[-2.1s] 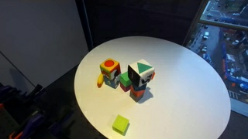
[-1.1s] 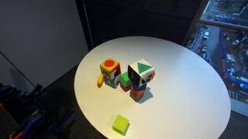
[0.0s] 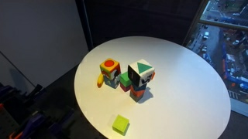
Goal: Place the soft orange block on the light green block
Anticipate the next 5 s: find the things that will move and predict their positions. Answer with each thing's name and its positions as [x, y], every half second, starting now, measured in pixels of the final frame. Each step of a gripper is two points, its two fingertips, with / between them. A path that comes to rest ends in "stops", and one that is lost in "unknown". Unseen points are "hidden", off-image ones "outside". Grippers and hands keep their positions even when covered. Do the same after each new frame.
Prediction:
gripper: outside outside [61, 8]/[51, 4] [75, 17]/[64, 13] [84, 25]/[72, 21] [84, 27]/[73, 23] [85, 29]/[73, 25] [90, 39]/[79, 34] [100, 49]/[88, 43] [108, 57]/[97, 52] [113, 61]/[102, 55]

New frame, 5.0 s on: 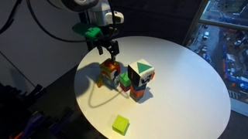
soft orange block with red circle: [110, 69] [110, 69] [110, 69] [110, 69] [110, 69] [110, 69] [111, 70] [112, 68] [111, 65] [107, 66] [103, 69]
gripper: [113, 61]/[102, 55] [114, 63]/[103, 57] [115, 66]/[104, 59] [115, 67]/[104, 60] [114, 68]/[104, 62] [115, 70]/[104, 63] [113, 71]/[105, 65] [113, 67]/[107, 64] [112, 63]/[107, 60] [109, 62]/[104, 59] [102, 65]/[97, 61]

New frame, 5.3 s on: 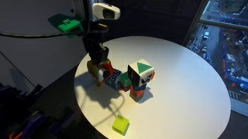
soft orange block with red circle: [100, 70] [104, 79] [108, 87] [110, 96] [114, 102] [121, 106] [126, 110] [126, 111] [126, 112] [124, 113] [121, 117]
gripper: [100, 69]/[95, 64] [102, 77]/[98, 72] [107, 87]/[103, 80] [107, 97]/[104, 90] [112, 103]/[109, 95] [120, 105]/[117, 97] [124, 110]/[121, 102] [124, 111]/[121, 103] [124, 111]/[121, 103] [122, 113]/[120, 104] [119, 118]/[117, 109]

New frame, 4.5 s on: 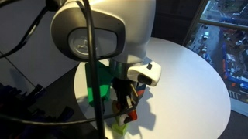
soft orange block with red circle: [124, 113] [121, 117] [122, 120] [121, 121] stops
gripper: [122, 112]/[120, 104] [120, 117]/[117, 109] [120, 120]/[118, 112] [118, 124]/[116, 115] [120, 130]/[114, 110] [120, 133]/[114, 111] [122, 131]/[116, 109] [121, 125]/[113, 104] [117, 112]/[109, 92] [114, 100]/[103, 83] [106, 82]/[95, 71]

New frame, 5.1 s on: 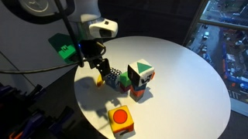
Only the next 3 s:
gripper: [104, 80]/[94, 69] [95, 71]/[85, 62] [88, 61]/[78, 52] [86, 44]/[74, 35] [81, 29]/[68, 21] [64, 17]/[51, 8] [46, 15]/[35, 6]

